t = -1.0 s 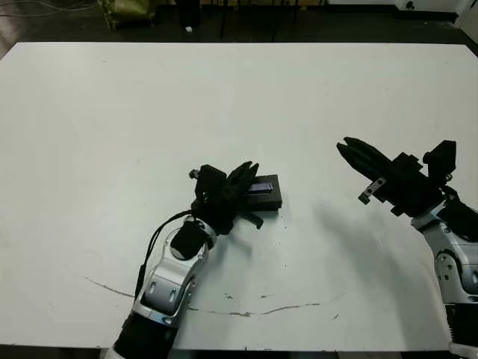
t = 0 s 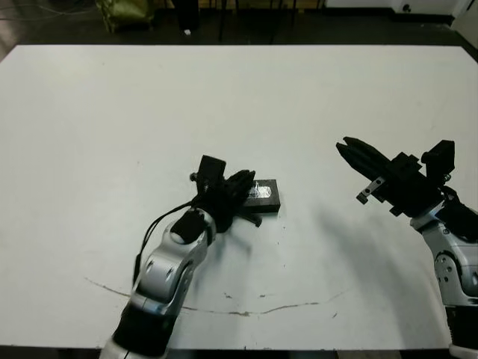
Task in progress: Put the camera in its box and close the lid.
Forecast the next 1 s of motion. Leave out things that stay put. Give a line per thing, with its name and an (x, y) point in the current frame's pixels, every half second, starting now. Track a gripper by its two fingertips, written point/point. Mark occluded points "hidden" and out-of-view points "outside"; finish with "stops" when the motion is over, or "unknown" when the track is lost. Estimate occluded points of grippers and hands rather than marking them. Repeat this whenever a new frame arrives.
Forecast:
left gripper: (248, 171)/(255, 171) (161, 145)/(168, 146) (83, 124)/(90, 124)
right gripper: (336, 144)/(344, 138) (339, 141)/(347, 136) (353, 139)/(362, 135)

